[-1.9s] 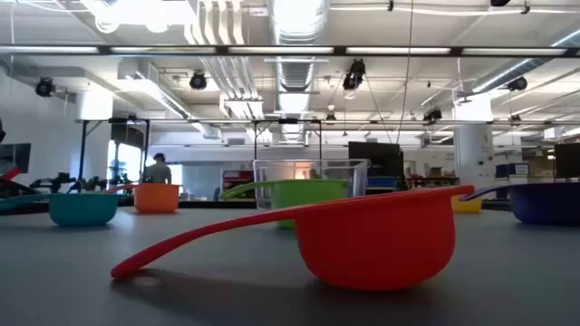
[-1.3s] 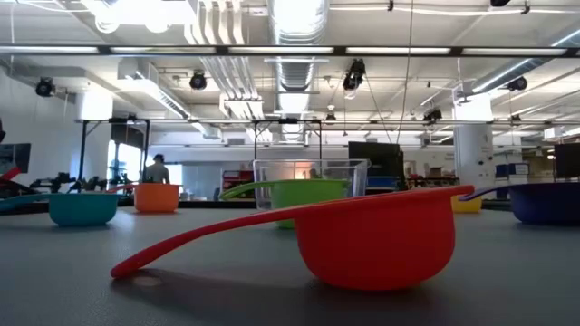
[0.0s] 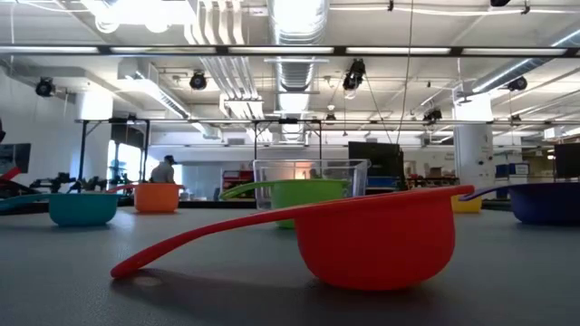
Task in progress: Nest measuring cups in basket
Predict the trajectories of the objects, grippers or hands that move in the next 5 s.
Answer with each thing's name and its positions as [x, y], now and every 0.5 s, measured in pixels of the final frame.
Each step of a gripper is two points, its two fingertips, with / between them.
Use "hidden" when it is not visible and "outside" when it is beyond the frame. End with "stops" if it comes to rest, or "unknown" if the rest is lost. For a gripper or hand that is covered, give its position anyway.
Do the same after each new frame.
robot's left gripper: outside outside outside outside outside outside outside [206, 69]/[204, 65] [241, 147]/[231, 149] [264, 195]/[242, 207] [270, 213]/[254, 220]

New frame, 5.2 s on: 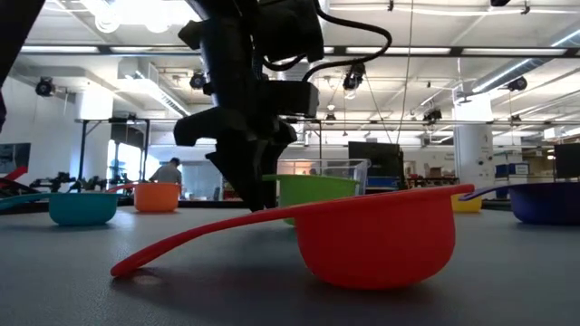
green measuring cup: [311, 198] [273, 146] [236, 108] [203, 130] [170, 151] [157, 172] [158, 192] stops
robot's left gripper: [268, 207]/[259, 211] [257, 178]/[249, 180] [195, 113]/[191, 113] [145, 140]/[143, 143] [136, 152]/[134, 154] [131, 167]/[128, 169] [130, 168]/[126, 172] [137, 162]/[133, 164] [136, 168]/[132, 175] [145, 147]/[141, 155] [167, 163]/[162, 173]

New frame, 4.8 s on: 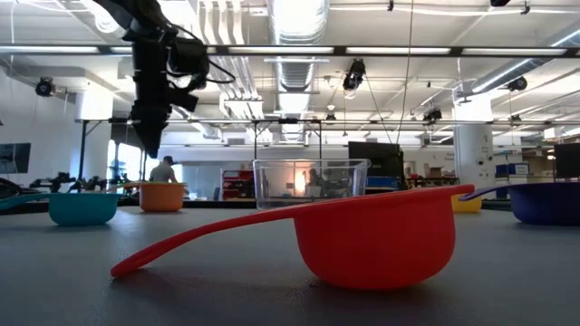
green measuring cup: [159, 194] [159, 194] [192, 166] [226, 139] [261, 132] [274, 181] [278, 194] stops
orange measuring cup: [159, 197] [159, 197] [192, 169] [225, 142] [261, 134] [274, 184] [278, 198] stops
robot's left gripper: [157, 149]/[154, 158] [167, 181]/[162, 194] [174, 183]/[174, 184] [206, 127]/[206, 127] [261, 117]/[261, 117] [271, 178]/[271, 178] [295, 123]/[294, 119] outside outside outside outside
robot's right gripper: outside outside outside outside outside outside outside outside outside outside [445, 77]/[444, 78]

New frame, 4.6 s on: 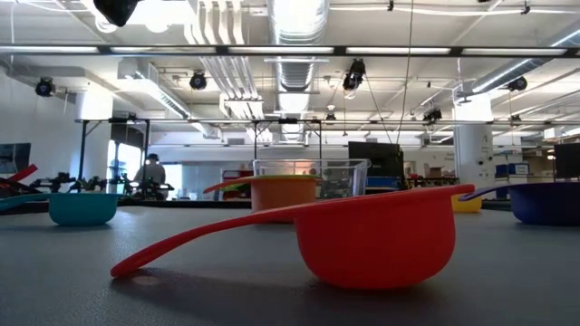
dark blue measuring cup: [546, 202] [546, 202] [546, 202] [546, 202] [546, 202] [457, 186] [347, 165] [281, 158] [282, 170] [283, 181] [284, 188]
robot's right gripper: outside [462, 89]/[459, 90] [525, 130]/[513, 132] [542, 168]/[529, 168] [543, 194]/[533, 191] [469, 156]/[469, 156] [321, 123]/[321, 123] [296, 163]/[296, 163] [303, 163]/[309, 165] [327, 104]/[333, 108] [405, 101]/[411, 103]

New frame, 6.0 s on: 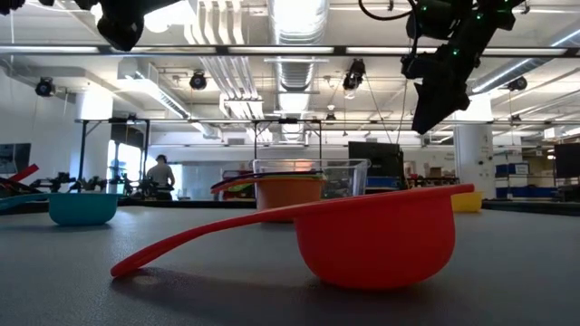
yellow measuring cup: [462, 200] [462, 200] [462, 200] [462, 200] [462, 200] [462, 200] [462, 200] [462, 200] [462, 200] [461, 199] [458, 185]
robot's left gripper: outside [180, 16]/outside [183, 7]/outside [186, 13]/outside [189, 19]/outside [198, 11]/outside stops
robot's right gripper: [417, 127]/[422, 129] [423, 146]/[428, 147] [428, 151]/[434, 151] [441, 154]/[446, 153] [446, 155]/[451, 153] [465, 167]/[470, 164] [465, 172]/[470, 168] [465, 194]/[469, 190] [464, 208]/[468, 204] [458, 206]/[461, 204] [456, 190]/[456, 190]

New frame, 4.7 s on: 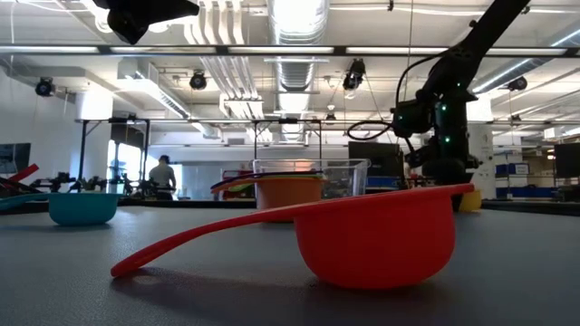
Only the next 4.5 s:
yellow measuring cup: [460, 198] [453, 172] [421, 135] [348, 108] [293, 132] [283, 167] [285, 182] stops
robot's left gripper: [197, 8]/outside [196, 6]/outside [196, 5]/outside [194, 2]/outside outside outside outside outside [142, 28]/[141, 13] [87, 113]/[85, 107]
robot's right gripper: [458, 204]/[458, 204] [453, 173]/[453, 173] [426, 136]/[426, 136] [338, 102]/[338, 102] [281, 140]/[281, 140] [281, 158]/[284, 161] [287, 113]/[293, 122] [298, 61]/[300, 72] [320, 46]/[319, 56] [341, 30]/[339, 41]

